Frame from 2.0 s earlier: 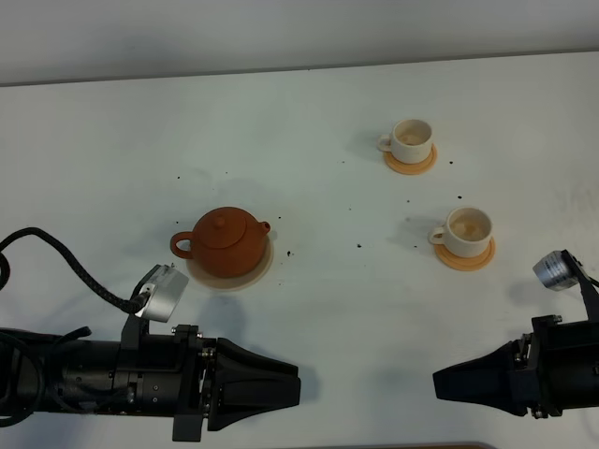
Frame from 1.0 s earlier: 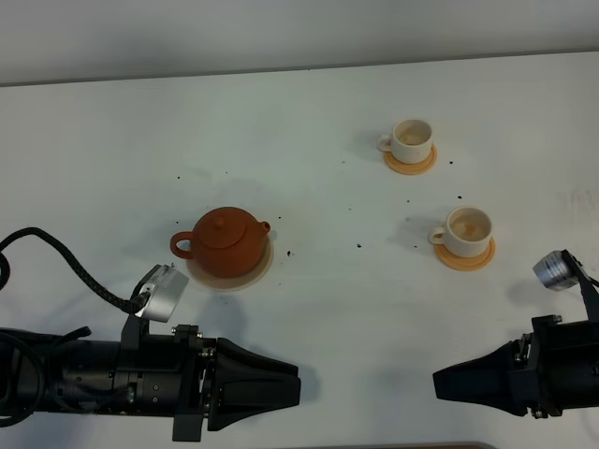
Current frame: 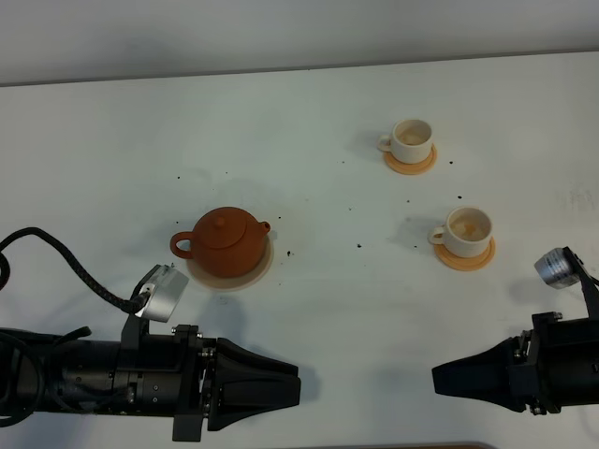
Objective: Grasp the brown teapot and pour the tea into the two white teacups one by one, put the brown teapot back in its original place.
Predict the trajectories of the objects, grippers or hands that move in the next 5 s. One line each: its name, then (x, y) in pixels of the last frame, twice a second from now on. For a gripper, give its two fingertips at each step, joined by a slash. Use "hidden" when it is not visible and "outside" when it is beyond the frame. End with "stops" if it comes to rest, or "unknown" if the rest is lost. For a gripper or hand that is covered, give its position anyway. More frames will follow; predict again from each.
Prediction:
left gripper: (299, 374)/(299, 393) (307, 324)/(308, 340) (316, 273)/(317, 288) (291, 239)/(291, 253) (256, 210)/(254, 223) (243, 204)/(241, 218) (242, 203)/(240, 217) (241, 203)/(240, 217) (241, 203)/(240, 217) (241, 192)/(239, 206) (238, 176)/(233, 190)
right gripper: (432, 371)/(435, 389) (429, 339)/(432, 356) (448, 277)/(450, 294) outside outside outside outside outside outside outside outside

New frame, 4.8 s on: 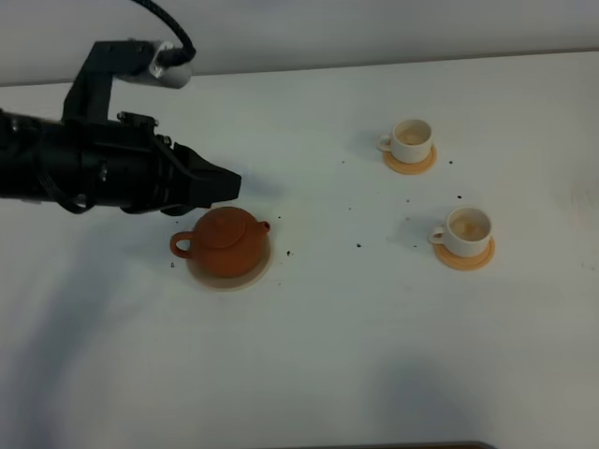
left gripper: (241, 179)/(238, 193) (231, 171)/(222, 183) (221, 185)/(204, 195) (194, 210)/(176, 213) (196, 245)/(181, 248) (189, 246)/(173, 255) (182, 247)/(166, 262) (181, 244)/(165, 260) (184, 243)/(169, 258) (184, 245)/(173, 258) (184, 246)/(177, 259)

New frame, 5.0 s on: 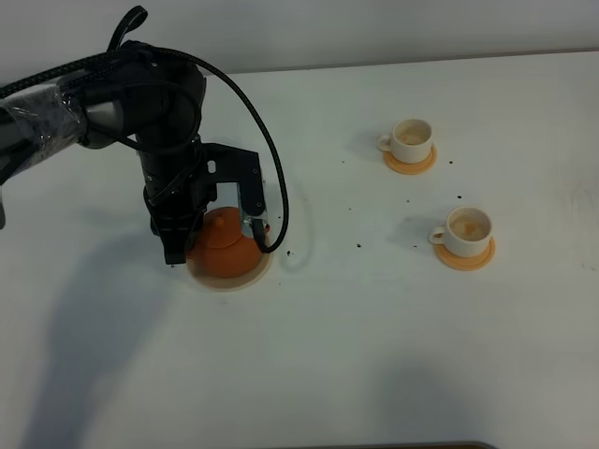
brown teapot: (226, 242) (226, 241) (229, 239) (234, 236) (240, 224) (255, 201) (307, 184) (349, 168) (392, 166) (397, 181) (388, 177)
left gripper: (184, 246)/(177, 259) (185, 245)/(176, 257) (188, 242)/(178, 254) (193, 239)/(182, 250) (197, 228)/(187, 239) (210, 205)/(201, 216) (262, 186)/(254, 196) (306, 167)/(300, 176) (351, 162)/(345, 170) (356, 174)/(351, 183) (348, 169)/(342, 177)

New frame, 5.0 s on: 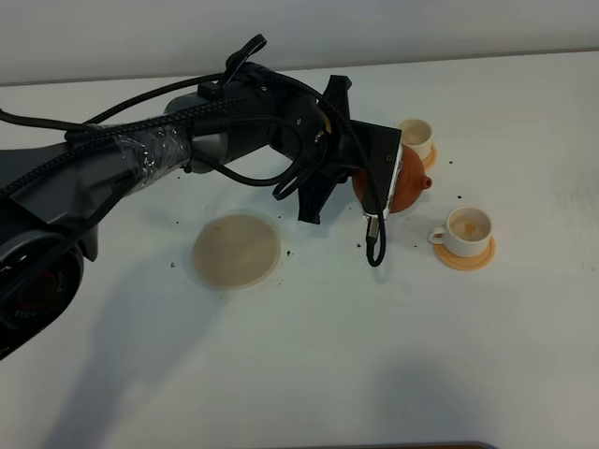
brown teapot: (387, 177) (408, 177) (428, 177) (429, 169) (430, 162) (433, 162) (436, 164) (439, 167) (439, 169) (446, 172) (446, 174)
left gripper: (347, 168)/(342, 176) (368, 164)/(363, 171) (389, 159)/(385, 166) (395, 147)/(390, 154) (400, 136)/(396, 142) (405, 134)/(400, 140) (410, 135)/(405, 141) (414, 136)/(410, 142) (416, 137)/(412, 142) (424, 139)/(419, 145) (426, 139)/(422, 145)

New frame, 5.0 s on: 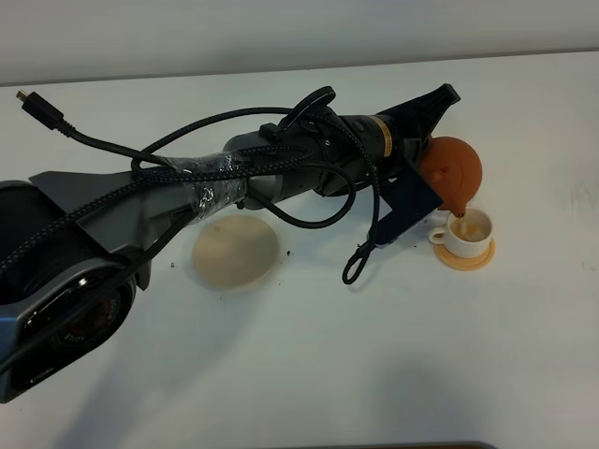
brown teapot: (446, 174) (449, 170) (453, 166) (454, 162) (459, 163) (460, 164) (461, 162) (463, 160) (467, 157) (471, 155) (469, 167)
left gripper: (426, 139)/(421, 145) (431, 134)/(426, 139) (436, 129)/(431, 134) (439, 126)/(434, 131) (445, 126)/(439, 131) (446, 126)/(441, 131) (449, 124)/(443, 129) (452, 122)/(446, 126) (457, 119)/(451, 123) (461, 117)/(455, 121) (459, 128)/(453, 131)

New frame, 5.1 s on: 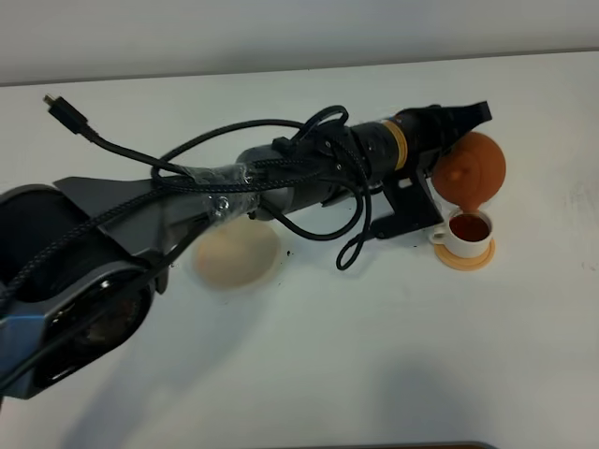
brown teapot: (468, 170) (479, 169) (474, 150) (450, 151) (412, 165) (396, 187) (395, 214) (387, 193) (363, 121) (359, 82) (369, 78)
left gripper: (459, 131)/(453, 135) (467, 130)/(461, 134) (454, 113)/(449, 118) (421, 123)/(415, 129) (374, 151)/(368, 158) (355, 182)/(349, 191) (355, 216)/(348, 226) (348, 195)/(340, 204) (324, 120)/(318, 128) (322, 72)/(317, 80) (332, 61)/(328, 68)

